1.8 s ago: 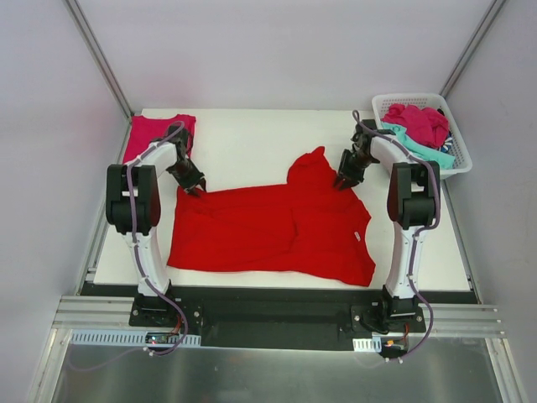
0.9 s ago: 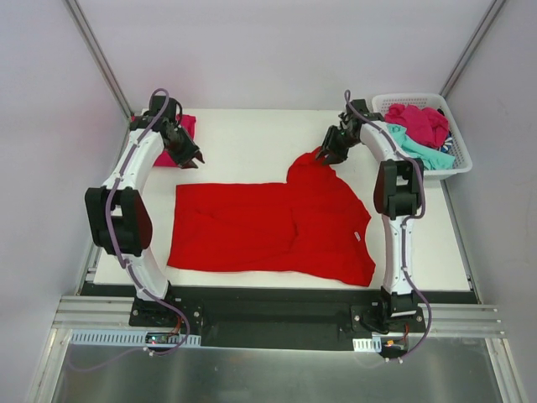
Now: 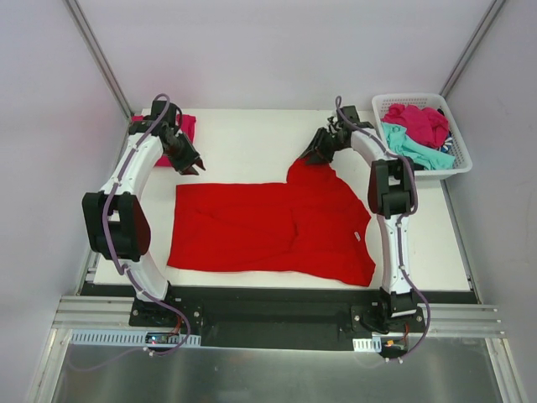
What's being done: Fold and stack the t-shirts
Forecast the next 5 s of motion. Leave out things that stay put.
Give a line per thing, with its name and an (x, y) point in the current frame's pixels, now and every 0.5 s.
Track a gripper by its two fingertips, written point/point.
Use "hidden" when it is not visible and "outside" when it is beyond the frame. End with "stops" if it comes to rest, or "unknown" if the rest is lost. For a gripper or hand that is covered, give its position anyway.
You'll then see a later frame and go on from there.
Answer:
robot's right gripper: (301, 158)/(306, 163) (319, 159)/(324, 163) (314, 149)/(319, 153) (318, 149)/(322, 153) (319, 154)/(323, 158) (318, 154)/(322, 157) (314, 156)/(318, 160) (316, 158)/(320, 161) (321, 160)/(326, 162) (311, 159)/(315, 162) (324, 127)/(328, 132)

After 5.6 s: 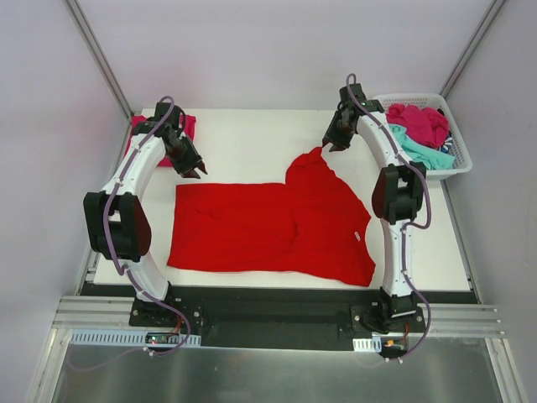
robot's left gripper: (201, 176)/(206, 172) (206, 178)/(212, 175) (207, 179)/(213, 176) (207, 179)/(213, 176) (209, 179)/(215, 175) (209, 177)/(215, 173) stops
robot's right gripper: (325, 146)/(331, 150) (336, 158)/(344, 155) (313, 162)/(319, 157) (321, 157)/(327, 153) (312, 156)/(318, 152) (310, 157)/(315, 154) (315, 156)/(322, 153) (312, 158)/(319, 155) (311, 160)/(316, 158) (309, 165)/(314, 164) (311, 167)/(315, 166)

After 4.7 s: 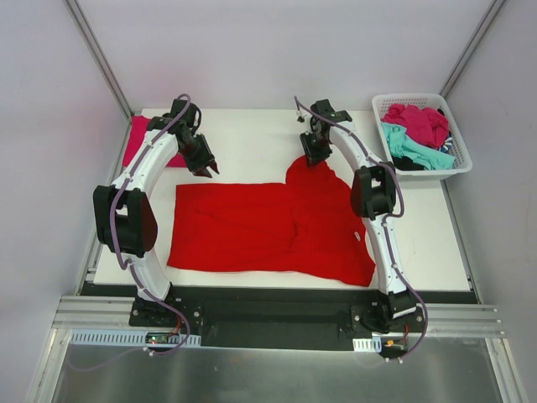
robot's right gripper: (310, 166)/(314, 164) (313, 173)/(316, 172) (314, 172)/(318, 171) (322, 157)/(327, 156) (314, 166)/(319, 166) (314, 166)/(319, 166) (313, 165)/(318, 165) (312, 165)/(316, 164) (310, 165)/(315, 164) (309, 164)/(314, 164) (313, 166)/(318, 166)

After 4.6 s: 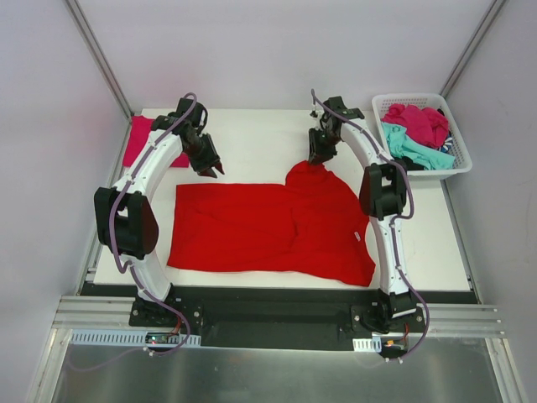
robot's left gripper: (217, 175)/(223, 172) (217, 175)/(223, 172) (217, 176)/(223, 173) (218, 185)/(223, 182) (204, 181)/(209, 178) (181, 187)/(186, 184) (172, 186)/(176, 184) (174, 188)/(178, 185) (176, 187)/(177, 187) (178, 178)/(178, 178) (174, 162)/(174, 162)
robot's right gripper: (310, 164)/(315, 164) (313, 166)/(318, 167) (314, 170)/(314, 170) (316, 170)/(316, 170) (315, 166)/(315, 166) (316, 169)/(316, 169) (316, 174)/(316, 174) (314, 173)/(314, 173) (314, 178)/(314, 178) (318, 178)/(318, 178) (325, 176)/(325, 176)

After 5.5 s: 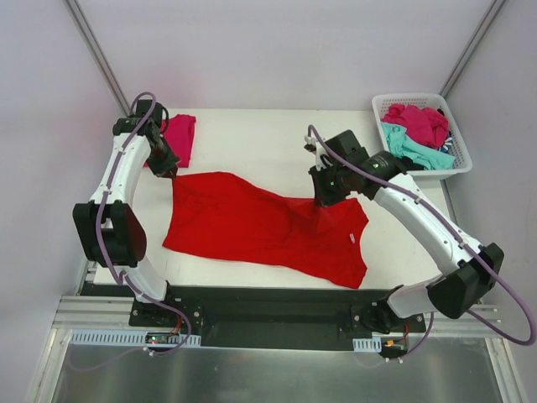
red t-shirt: (268, 228) (268, 234) (268, 238) (268, 239) (270, 240) (272, 241) (273, 242) stops
robot's left gripper: (173, 176)/(174, 176) (158, 193)/(159, 193) (155, 194)/(155, 194) (158, 201)/(158, 201) (162, 209)/(163, 209) (163, 215)/(167, 212) (163, 194)/(170, 189) (190, 205)/(198, 202) (193, 208)/(201, 205) (197, 210)/(204, 207) (184, 205)/(191, 201)
robot's right gripper: (316, 203)/(316, 203) (333, 227)/(333, 227) (344, 243)/(344, 243) (341, 259)/(341, 259) (325, 270)/(325, 270) (311, 279)/(311, 278) (294, 253)/(301, 249) (310, 236)/(314, 235) (310, 226)/(314, 225) (327, 218)/(329, 218) (340, 226)/(343, 226)

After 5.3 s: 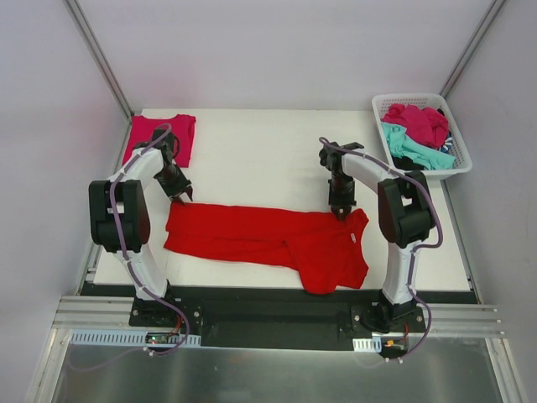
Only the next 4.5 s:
red t-shirt: (278, 242) (278, 242) (278, 242) (278, 242) (267, 237) (258, 234) stops
robot's left gripper: (185, 203)/(190, 199) (189, 202)/(194, 199) (187, 200)/(192, 197) (186, 209)/(191, 207) (180, 210)/(185, 209) (169, 202)/(174, 200) (171, 201)/(176, 199) (190, 195)/(195, 193) (183, 201)/(189, 199) (170, 207)/(175, 204)
robot's right gripper: (341, 219)/(343, 219) (340, 215)/(342, 216) (337, 212)/(340, 212) (335, 216)/(338, 216) (335, 216)/(338, 215) (334, 218)/(336, 218) (333, 212)/(335, 212) (311, 225)/(314, 224) (321, 247)/(324, 246) (308, 260)/(311, 259)

